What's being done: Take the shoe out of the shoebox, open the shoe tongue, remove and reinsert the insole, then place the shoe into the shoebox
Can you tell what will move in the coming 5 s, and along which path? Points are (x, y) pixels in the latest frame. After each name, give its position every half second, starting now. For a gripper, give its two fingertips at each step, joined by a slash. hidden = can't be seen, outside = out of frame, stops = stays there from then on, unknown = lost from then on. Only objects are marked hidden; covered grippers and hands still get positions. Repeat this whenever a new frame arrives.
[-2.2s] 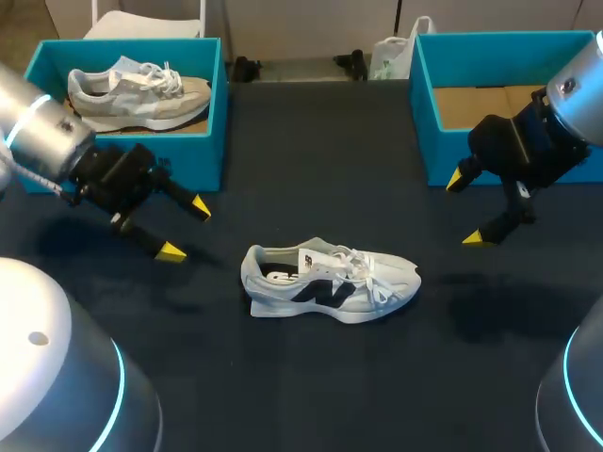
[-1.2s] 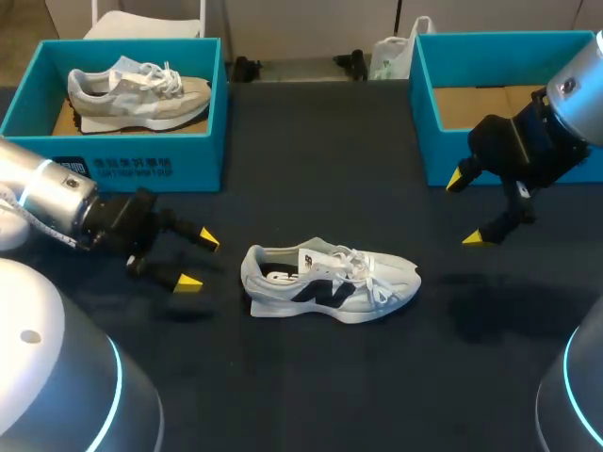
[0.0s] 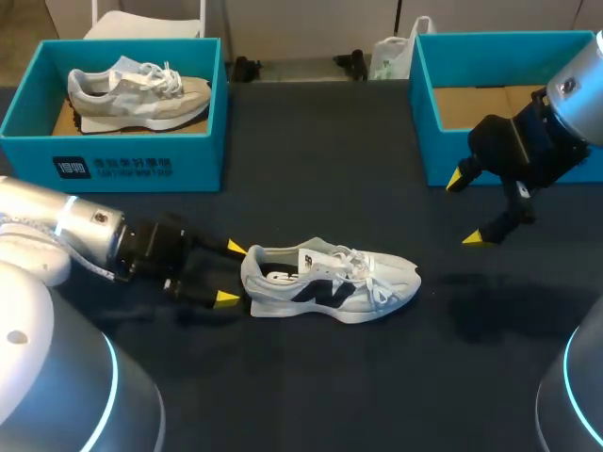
robot's left gripper: (245, 260)/(237, 299) (258, 263)/(253, 302) (270, 266)/(266, 305) (278, 269)/(276, 308) stops
robot's right gripper: (468, 243)/(453, 195) (468, 243)/(454, 195) (468, 243)/(453, 195) (468, 243)/(453, 195) (468, 243)/(453, 195) (468, 243)/(453, 195) (442, 213)/(442, 168) (390, 200)/(417, 162) (385, 193)/(424, 162) (354, 177)/(407, 168) (303, 181)/(359, 188)

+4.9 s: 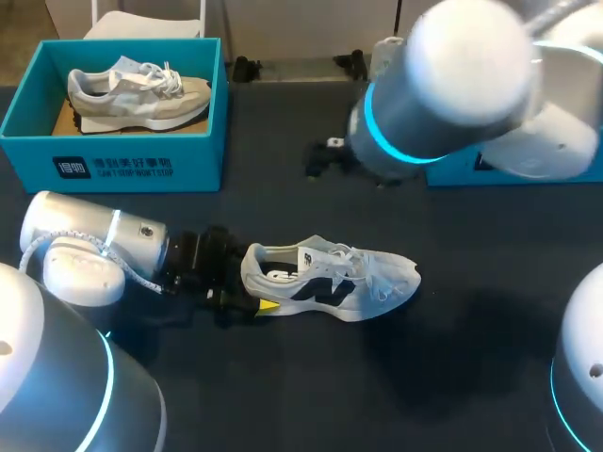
robot's right gripper: (314, 176)/(370, 183) (286, 181)/(343, 184) (285, 189)/(342, 190) (289, 224)/(347, 223) (296, 244)/(356, 241) (291, 260)/(349, 253) (295, 257)/(349, 246) (298, 260)/(349, 245) (310, 268)/(359, 249) (307, 266)/(355, 248) (289, 257)/(338, 242)

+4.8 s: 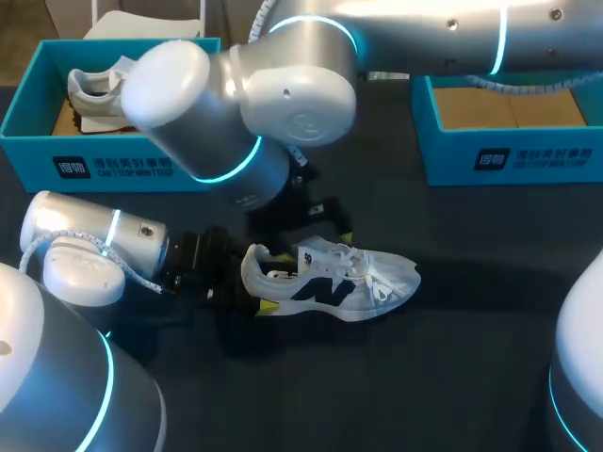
robot's right gripper: (297, 257)/(346, 241) (285, 260)/(333, 245) (293, 265)/(340, 250) (301, 272)/(345, 255) (312, 273)/(355, 256) (334, 262)/(351, 256) (368, 256)/(369, 256) (395, 257)/(402, 256) (399, 269)/(440, 264) (393, 256)/(443, 251) (386, 217)/(440, 212)

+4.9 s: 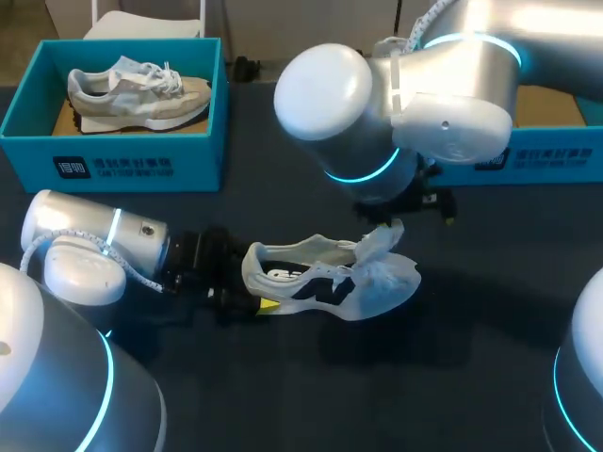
robot's right gripper: (393, 225)/(446, 220) (348, 207)/(400, 186) (316, 226)/(353, 186) (319, 218)/(322, 208) (324, 211)/(324, 211) (317, 227)/(317, 227) (307, 249)/(307, 249) (306, 252)/(306, 252) (307, 265)/(307, 265) (319, 279)/(319, 279) (311, 277)/(312, 267)

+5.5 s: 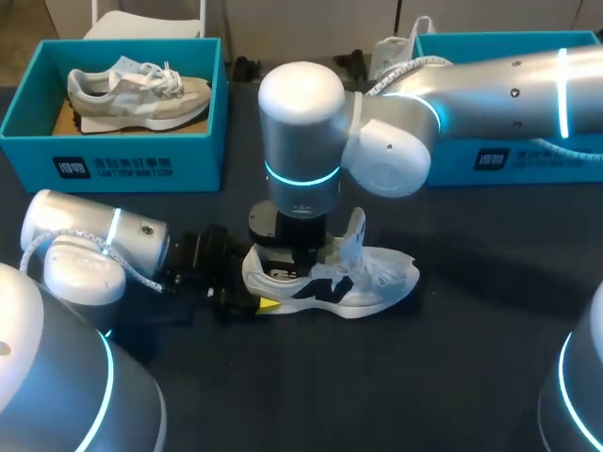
black insole: (325, 280) (326, 281) (328, 281) (334, 277) (340, 271) (338, 266) (331, 263) (322, 260) (313, 257) stops
robot's right gripper: (306, 283)/(307, 266) (300, 285)/(300, 283) (304, 291)/(304, 290) (322, 287)/(322, 286) (339, 266)/(339, 266) (339, 256)/(339, 255) (323, 249)/(323, 248) (314, 244)/(314, 244) (301, 243)/(300, 243) (306, 247)/(290, 236) (320, 242)/(303, 215)

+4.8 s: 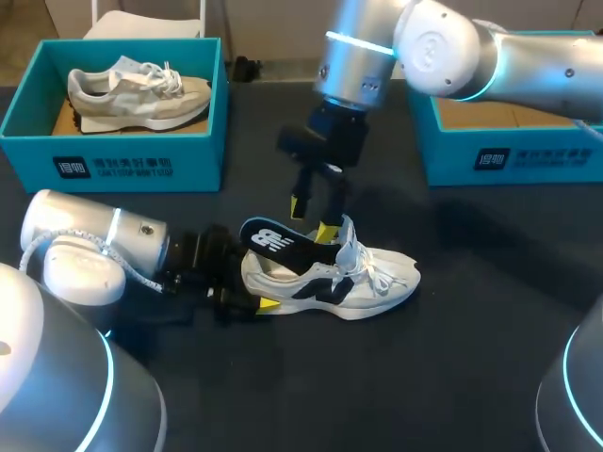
black insole: (310, 254) (310, 254) (310, 254) (310, 254) (306, 251) (297, 238) (292, 209) (291, 189) (288, 171) (287, 149) (287, 125)
robot's right gripper: (321, 244)/(299, 222) (310, 244)/(303, 212) (292, 251)/(294, 216) (289, 264)/(294, 230) (291, 252)/(293, 243) (285, 227)/(285, 226) (278, 180)/(279, 179) (279, 163)/(279, 162) (277, 143)/(277, 142) (278, 108)/(278, 108) (281, 94)/(282, 94)

